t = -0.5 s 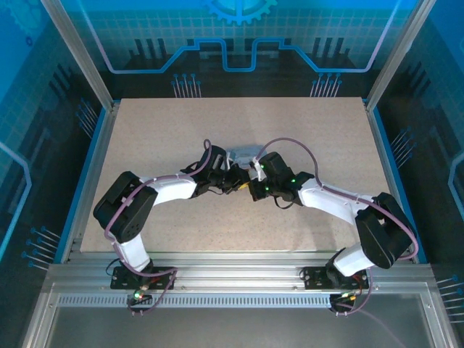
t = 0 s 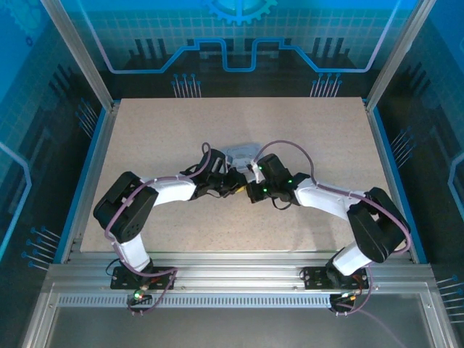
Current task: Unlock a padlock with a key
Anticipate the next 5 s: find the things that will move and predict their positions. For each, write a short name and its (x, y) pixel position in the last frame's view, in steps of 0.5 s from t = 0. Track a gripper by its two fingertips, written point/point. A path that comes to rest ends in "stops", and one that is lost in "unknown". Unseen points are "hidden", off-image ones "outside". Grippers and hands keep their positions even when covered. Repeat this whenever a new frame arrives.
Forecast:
robot's left gripper: (245, 180)/(247, 179) (241, 184)/(247, 180) (233, 183)/(240, 178) (228, 179)/(235, 174) (223, 171)/(231, 166) (218, 175)/(227, 170) (213, 183)/(222, 178) (213, 183)/(222, 178) (212, 183)/(221, 177) (209, 180)/(218, 174) (200, 193)/(211, 185)
robot's right gripper: (249, 186)/(249, 186) (248, 191)/(248, 191) (251, 191)/(251, 191) (250, 189)/(255, 187) (251, 188)/(259, 186) (247, 187)/(256, 182) (246, 185)/(255, 181) (249, 183)/(250, 182) (249, 188)/(249, 187) (245, 192)/(245, 192) (245, 191)/(245, 191)

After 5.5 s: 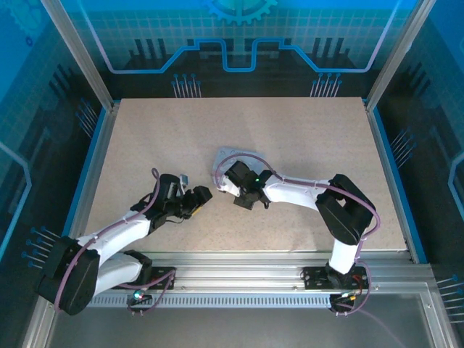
robot's left gripper: (197, 200)/(209, 191) (197, 201)/(209, 192) (197, 202)/(208, 193) (197, 202)/(208, 193) (196, 202)/(208, 193) (196, 202)/(208, 193) (196, 203)/(208, 194) (197, 206)/(210, 197) (200, 206)/(213, 197) (202, 201)/(215, 192) (191, 183)/(211, 173)
robot's right gripper: (242, 190)/(243, 190) (240, 189)/(240, 189) (238, 189)/(238, 188) (240, 192)/(240, 192) (230, 187)/(231, 187) (234, 193)/(234, 193) (238, 184)/(238, 183) (267, 171)/(267, 171) (291, 171)/(292, 171) (288, 168)/(297, 168) (292, 172)/(315, 174)

